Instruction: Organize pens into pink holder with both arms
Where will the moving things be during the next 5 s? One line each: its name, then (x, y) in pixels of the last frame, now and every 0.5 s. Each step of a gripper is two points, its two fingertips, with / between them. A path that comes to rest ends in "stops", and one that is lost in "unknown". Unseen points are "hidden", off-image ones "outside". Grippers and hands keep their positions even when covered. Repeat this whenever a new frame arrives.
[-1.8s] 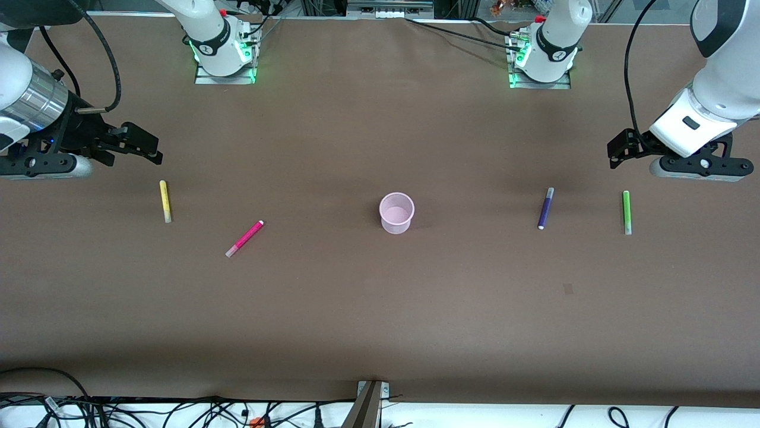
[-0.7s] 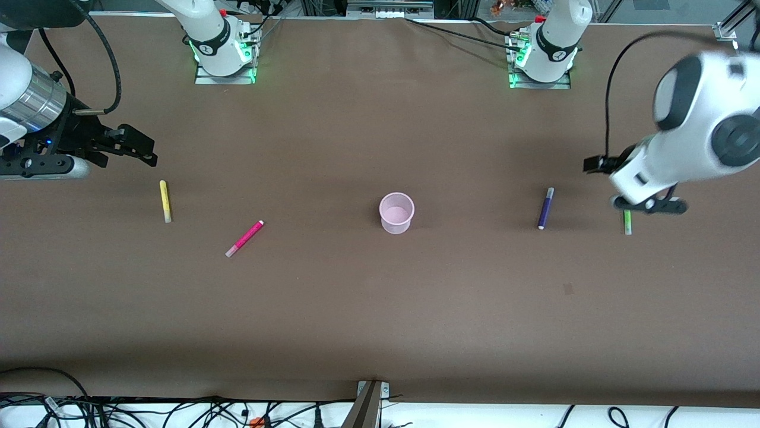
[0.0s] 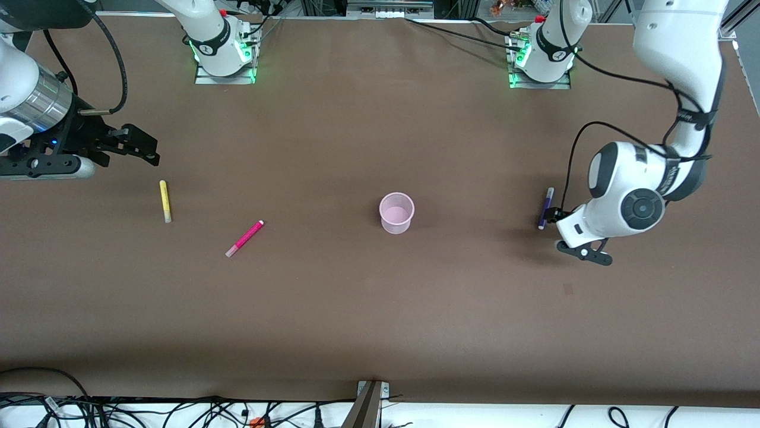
purple pen: (545, 208) (545, 208) (545, 208) hidden hidden hidden (449, 205) (405, 196) (391, 208) (392, 213) (393, 214)
robot's left gripper: (549, 219)/(581, 230) (542, 217)/(570, 229) (534, 215)/(553, 224) (539, 217)/(544, 220) (541, 219)/(546, 222) (497, 220)/(503, 224) (445, 213)/(450, 217) (393, 203)/(396, 210) (378, 210)/(379, 217) (378, 202)/(379, 218) (415, 177)/(418, 215)
robot's right gripper: (111, 163)/(156, 162) (111, 163)/(157, 162) (111, 163)/(157, 162) (111, 163)/(157, 162) (111, 166)/(157, 165) (113, 165)/(158, 164) (110, 165)/(156, 164) (113, 168)/(159, 167) (116, 174)/(162, 173) (110, 173)/(157, 172) (159, 194)/(200, 194)

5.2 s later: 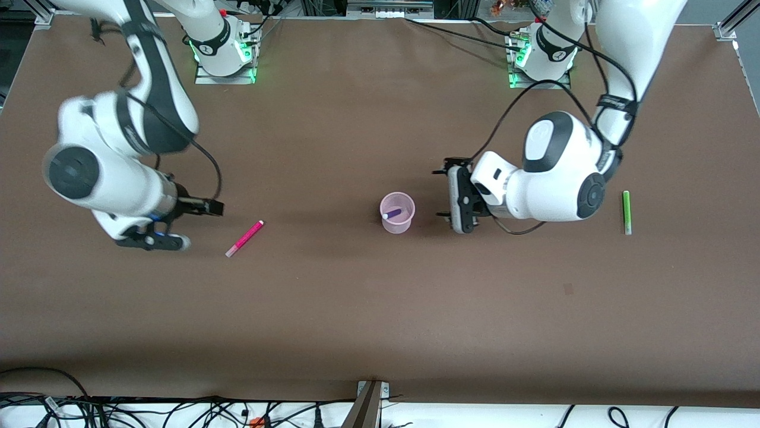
pink pen: (245, 238) (245, 238) (245, 238) (246, 239) (255, 238) (294, 221) (350, 196) (396, 177) (400, 187) (405, 198) (406, 205)
robot's left gripper: (435, 174)/(438, 212) (489, 181)/(505, 215) (568, 190)/(601, 222) (612, 181)/(654, 209) (614, 175)/(663, 191) (623, 162)/(673, 169) (618, 159)/(666, 163) (617, 159)/(665, 163) (614, 158)/(662, 163) stops
robot's right gripper: (178, 208)/(216, 211) (219, 229)/(251, 236) (239, 222)/(266, 233) (247, 220)/(262, 226) (253, 225)/(258, 227) (298, 197)/(303, 200) (368, 168)/(372, 174) (418, 168)/(420, 174) (420, 176)/(422, 182) (420, 183)/(422, 188) (417, 183)/(422, 200)

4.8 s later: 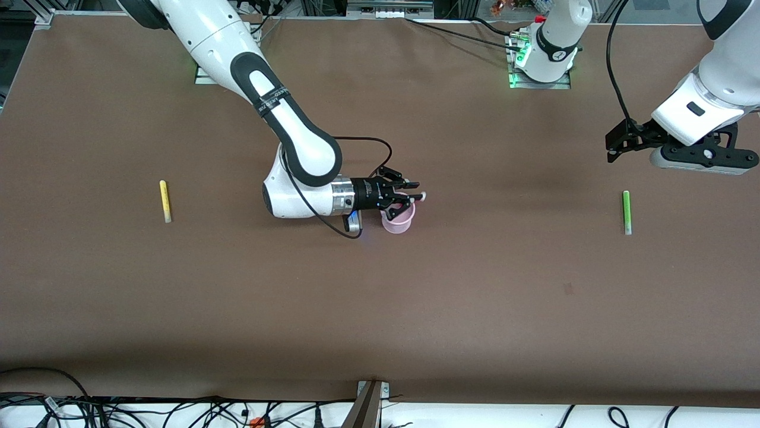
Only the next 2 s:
robot's right gripper: (418, 184)/(421, 194) (410, 183)/(420, 214) (361, 192)/(380, 215) (255, 171)/(283, 184) (165, 141)/(204, 140)

